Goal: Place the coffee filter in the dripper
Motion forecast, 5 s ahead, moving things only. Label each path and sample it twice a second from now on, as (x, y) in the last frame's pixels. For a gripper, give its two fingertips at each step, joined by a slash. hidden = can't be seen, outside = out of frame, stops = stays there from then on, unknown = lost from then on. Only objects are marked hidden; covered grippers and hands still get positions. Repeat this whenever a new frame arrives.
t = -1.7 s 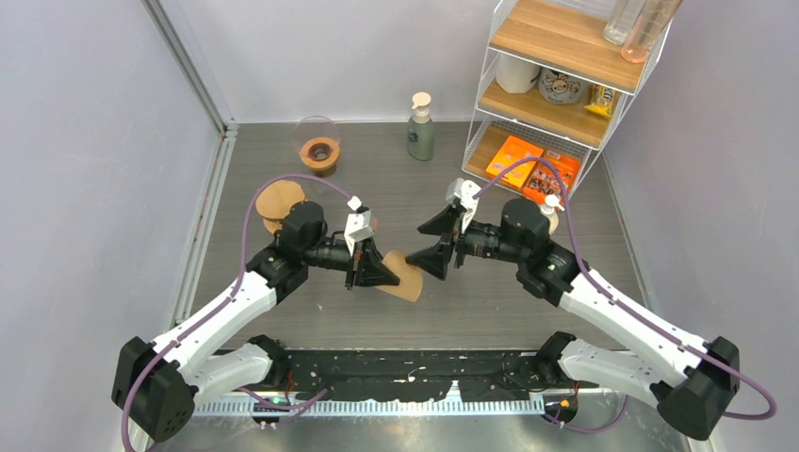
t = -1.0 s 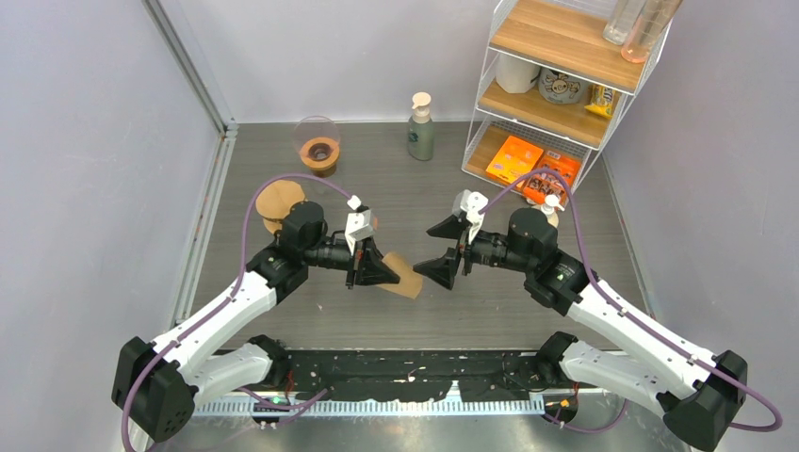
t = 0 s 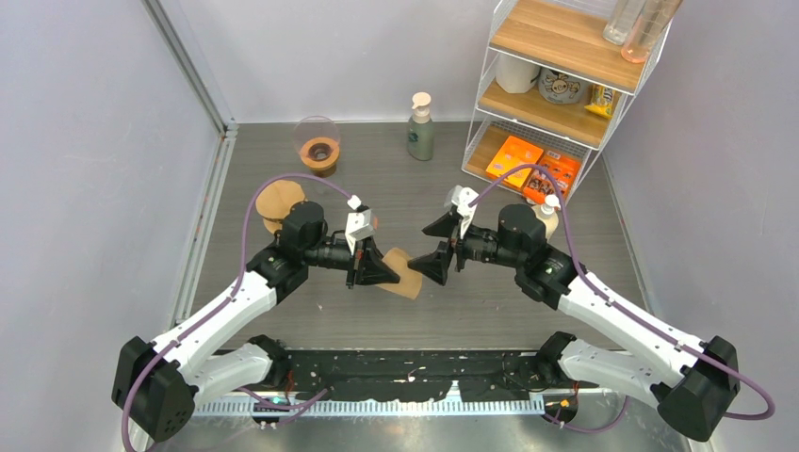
robot's right gripper: (408, 264)/(422, 231) (420, 258)/(437, 221) (412, 265)/(427, 231) (409, 258)/(426, 226) (405, 264)/(415, 234) (404, 260)/(410, 240) (404, 265)/(414, 234) (413, 279)/(418, 239) (402, 275)/(405, 240) stops

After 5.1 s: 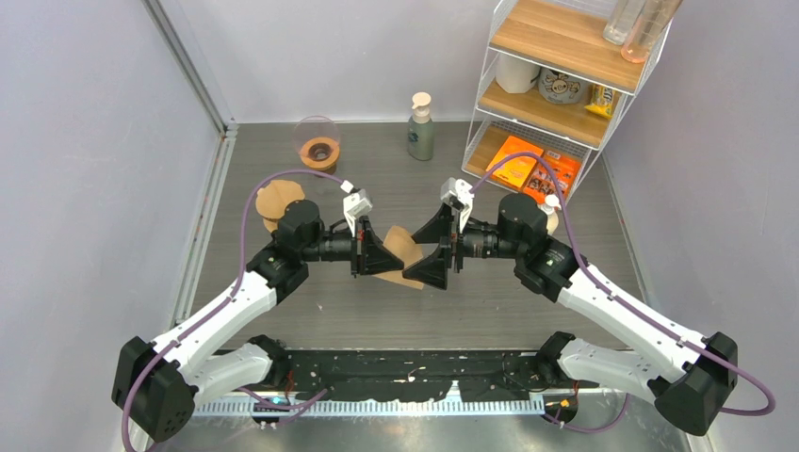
brown paper coffee filter: (401, 258) (401, 258) (402, 257) (402, 256) (402, 256) (402, 257) (402, 257) (403, 256) (405, 264) (415, 269) (415, 268)
robot's left gripper: (404, 263)/(404, 264) (403, 266)/(403, 267) (402, 264)/(403, 264) (402, 262)/(403, 262) (403, 261)/(404, 262) (404, 260)/(404, 261) (404, 260)/(404, 261) (403, 260)/(403, 260) (402, 260)/(404, 270) (375, 240)/(392, 265) (392, 241)/(413, 254)
robot's right gripper: (403, 273)/(410, 239) (403, 276)/(409, 242) (405, 283)/(408, 250) (405, 284)/(408, 252) (405, 278)/(409, 250) (402, 271)/(405, 257) (403, 263)/(405, 255) (405, 255)/(406, 254) (407, 262)/(407, 261) (425, 266)/(424, 265) (414, 268)/(413, 267)

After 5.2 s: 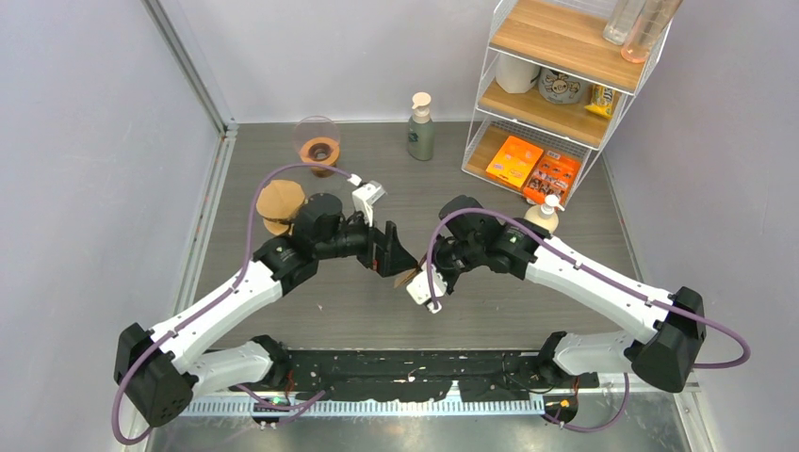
brown paper coffee filter: (415, 270) (416, 271) (416, 273) (420, 269) (420, 266) (420, 267) (420, 268) (419, 268) (419, 267) (419, 262) (409, 241)
robot's left gripper: (396, 246)/(418, 262) (390, 248)/(416, 264) (389, 246)/(416, 260) (396, 251)/(422, 262) (388, 250)/(415, 259) (389, 245)/(414, 251) (397, 254)/(420, 268) (397, 251)/(418, 262) (410, 257)/(424, 264) (416, 253)/(416, 254) (399, 229)/(399, 230)

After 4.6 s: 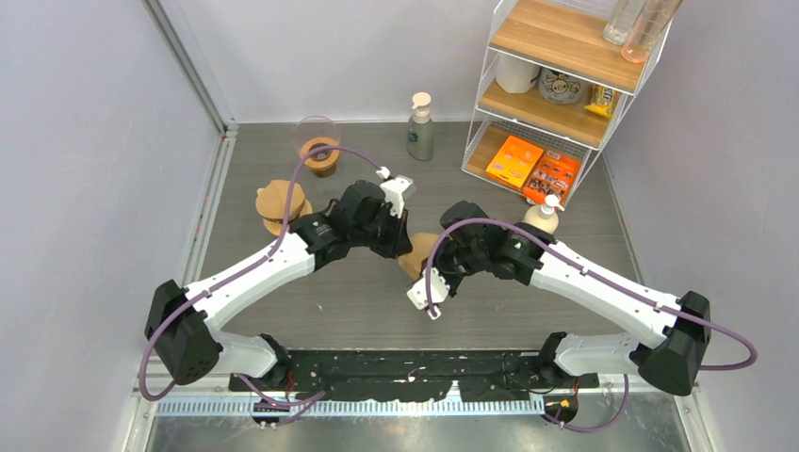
brown paper coffee filter: (419, 256) (407, 237) (397, 223) (390, 213) (384, 210) (383, 217) (377, 240) (362, 236) (363, 234) (359, 232) (362, 225)
robot's left gripper: (411, 247)/(411, 247) (396, 226)/(397, 226) (375, 215)/(376, 215) (376, 201)/(377, 201) (379, 198)/(379, 198) (378, 201)/(378, 201) (370, 194)/(371, 194) (364, 204)/(365, 205) (313, 240)/(351, 235) (311, 247)/(348, 241) (313, 248)/(350, 243)
robot's right gripper: (422, 265)/(422, 264) (422, 263)/(418, 258) (413, 237)/(426, 196) (395, 198)/(430, 194) (379, 210)/(411, 210) (373, 208)/(400, 210) (383, 229)/(407, 228) (386, 230)/(404, 227) (364, 240)/(381, 241) (360, 229)/(366, 230) (364, 221)/(365, 221)

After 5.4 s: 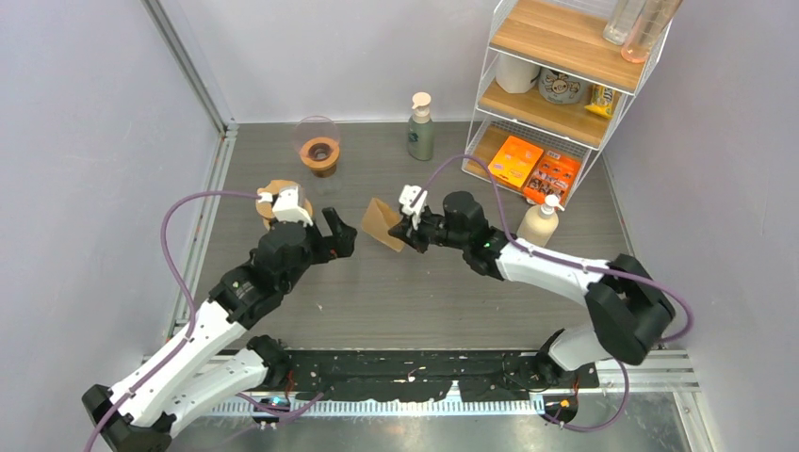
brown paper coffee filter: (383, 225) (384, 242) (382, 243) (383, 244) hidden (382, 258) (380, 257) (380, 257) (385, 251) (389, 247) (389, 246)
robot's left gripper: (318, 234)/(354, 229) (357, 233)/(389, 224) (366, 238)/(389, 230) (370, 238)/(386, 233) (370, 245)/(384, 240) (375, 241)/(375, 241) (371, 238)/(371, 237) (370, 236)/(371, 236) (374, 234)/(374, 234) (378, 236)/(378, 236) (372, 238)/(372, 238)
robot's right gripper: (389, 232)/(390, 231) (392, 246)/(392, 245) (388, 243)/(389, 242) (388, 244)/(388, 243) (382, 254)/(382, 253) (376, 261)/(378, 255) (380, 256)/(403, 225) (385, 247)/(414, 227) (382, 249)/(410, 232) (391, 242)/(398, 238) (395, 234)/(399, 232)

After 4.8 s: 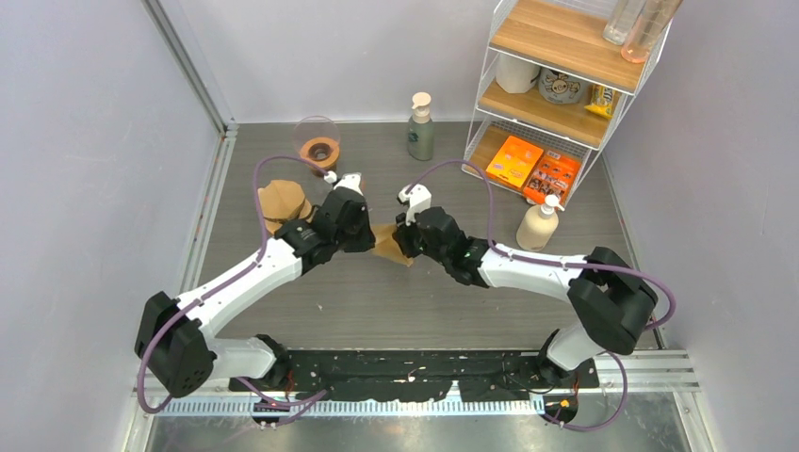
brown paper coffee filter: (392, 243) (383, 252) (376, 231) (332, 152) (321, 133) (322, 132) (321, 132) (318, 135) stops
robot's left gripper: (372, 238)/(372, 238) (370, 239)/(370, 239) (363, 215)/(363, 215) (321, 136)/(322, 136) (307, 117)/(308, 117) (311, 128)/(311, 128) (306, 129)/(308, 129) (309, 130)/(310, 130) (309, 135)/(311, 134) (304, 132)/(314, 131) (293, 121)/(314, 119)
robot's right gripper: (395, 234)/(399, 232) (387, 245)/(399, 234) (409, 222)/(440, 204) (441, 208)/(478, 201) stops

